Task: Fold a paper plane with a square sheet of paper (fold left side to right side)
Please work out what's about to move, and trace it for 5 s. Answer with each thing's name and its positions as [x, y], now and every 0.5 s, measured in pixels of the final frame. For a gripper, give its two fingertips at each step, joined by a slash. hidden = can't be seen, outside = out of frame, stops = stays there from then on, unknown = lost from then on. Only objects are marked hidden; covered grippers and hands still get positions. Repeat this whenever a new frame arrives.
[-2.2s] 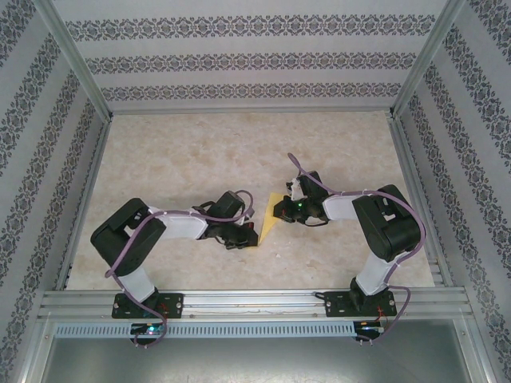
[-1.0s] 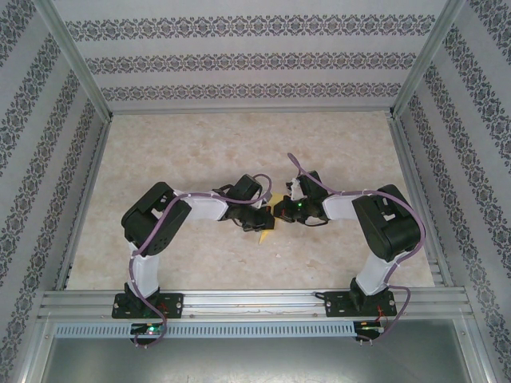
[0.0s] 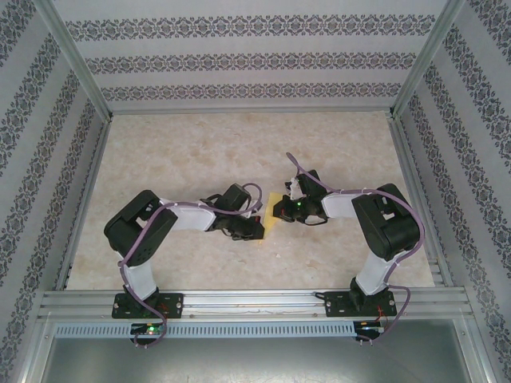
yellow paper plane: [272, 212] [272, 212] [272, 211] [272, 210] [272, 210] [271, 208] [271, 200] [264, 204] [255, 210] stops
robot's left gripper: [263, 238]/[264, 238] [256, 244]/[256, 244] [249, 223]/[249, 223] [220, 191]/[225, 192] [208, 192]/[219, 195] [206, 193]/[218, 196] [198, 189]/[213, 192] [190, 184]/[205, 184] [191, 187]/[205, 186] stops
robot's right gripper: [273, 217]/[273, 217] [273, 217]/[273, 217] [271, 208]/[275, 209] [272, 196]/[290, 198] [269, 203]/[284, 203] [276, 206]/[281, 207] [281, 195]/[281, 195] [278, 191]/[278, 191] [259, 203]/[259, 203] [259, 208]/[259, 208] [260, 204]/[267, 207]

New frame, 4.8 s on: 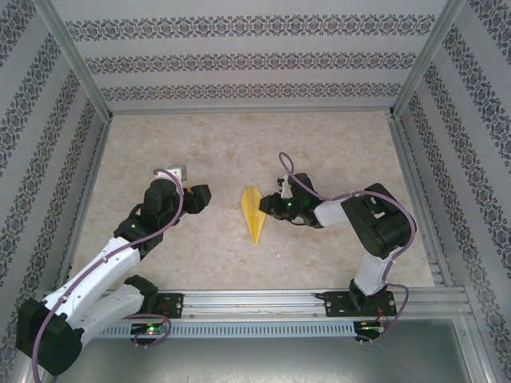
yellow paper plane: [253, 211] [256, 211] [256, 211] [256, 211] [256, 211] [255, 207] [266, 182] [274, 166] [276, 163] stops
robot's left gripper: [192, 189]/[207, 188] [187, 187]/[204, 186] [183, 187]/[200, 185] [182, 187]/[199, 185] [181, 189]/[198, 186] [181, 189]/[199, 187] [179, 189]/[200, 188] [183, 192]/[206, 197] stops
robot's right gripper: [259, 207]/[262, 209] [264, 202]/[276, 205] [253, 215]/[266, 216] [251, 218]/[261, 218] [252, 222]/[257, 222] [253, 222]/[255, 222] [261, 197]/[262, 197] [276, 166]/[276, 166] [277, 166]/[277, 166] [276, 170]/[279, 170] [273, 170]/[281, 170]

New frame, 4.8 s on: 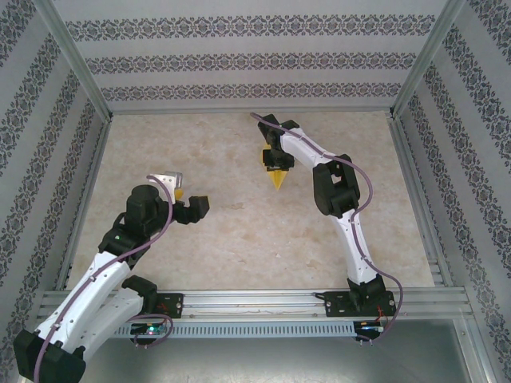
robot's left gripper: [183, 192]/[207, 197] [181, 192]/[205, 196] [181, 193]/[206, 196] [179, 192]/[204, 194] [152, 187]/[179, 182] [134, 190]/[163, 184] stops
robot's right gripper: [274, 170]/[281, 170] [274, 170]/[282, 170] [276, 172]/[284, 172] [275, 171]/[289, 171] [289, 178]/[318, 176] [330, 186]/[360, 189] [343, 191]/[372, 196] [341, 188]/[369, 193] [336, 180]/[363, 183] [338, 177]/[364, 180] [335, 173]/[362, 175]

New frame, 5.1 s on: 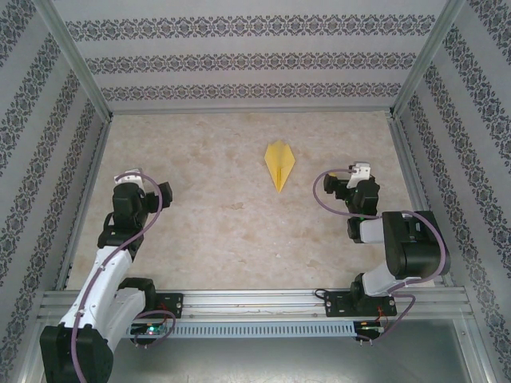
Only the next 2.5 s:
robot's left gripper: [133, 191]/[162, 185] [136, 195]/[164, 190] [146, 187]/[174, 185] [153, 188]/[179, 188] [154, 171]/[180, 172] [154, 174]/[180, 175]

